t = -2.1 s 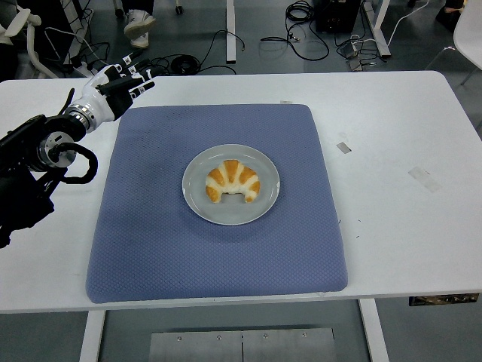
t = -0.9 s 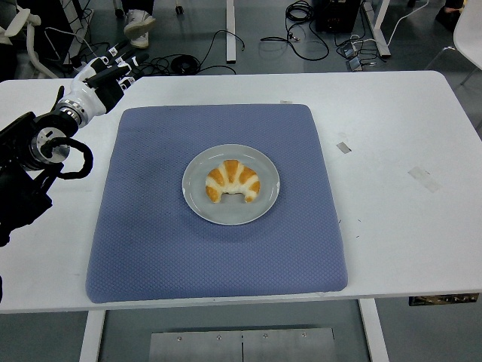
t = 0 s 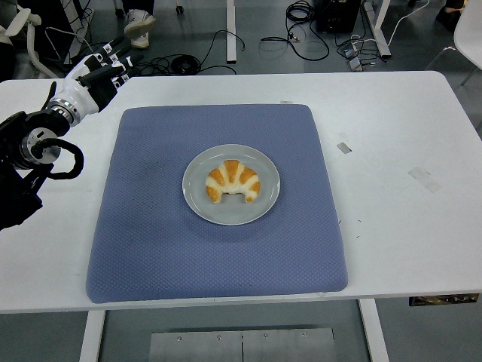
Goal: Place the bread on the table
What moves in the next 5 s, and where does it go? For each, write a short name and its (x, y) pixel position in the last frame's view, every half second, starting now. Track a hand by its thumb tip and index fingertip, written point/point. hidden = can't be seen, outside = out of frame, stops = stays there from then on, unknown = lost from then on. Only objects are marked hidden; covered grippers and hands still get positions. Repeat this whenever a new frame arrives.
black and white robot hand: (143, 56)/(124, 37) (142, 59)/(122, 41) (146, 54)/(126, 33) (152, 52)/(131, 29) (171, 77)/(153, 42) (192, 100)/(185, 58) (198, 125)/(194, 77) (206, 146)/(206, 98) (218, 166)/(225, 116) (231, 186)/(246, 133) (242, 201)/(258, 151)

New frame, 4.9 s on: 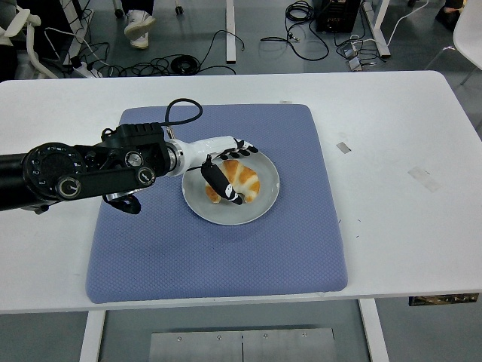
golden croissant: (233, 181) (233, 181) (233, 180) (223, 167) (192, 148) (160, 140) (151, 142) (159, 149) stops
black and white robot hand: (242, 203)/(258, 151) (241, 196)/(256, 150) (243, 187)/(254, 161) (234, 171)/(243, 154) (203, 151)/(210, 135) (171, 142)/(178, 127) (162, 142)/(168, 128) (169, 149)/(176, 135) (173, 153)/(180, 126) (178, 138)/(181, 90) (180, 97)/(173, 50)

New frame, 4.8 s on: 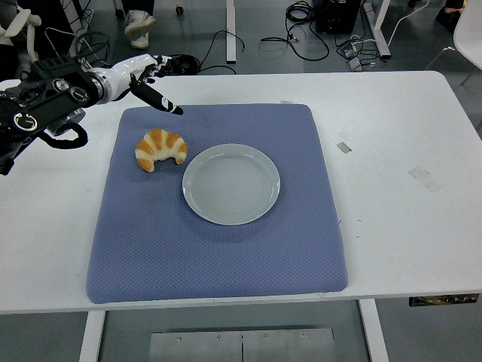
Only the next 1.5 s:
black and white robot hand: (182, 112)/(182, 63) (176, 73)/(159, 29) (160, 51)/(135, 22) (140, 44)/(117, 31)

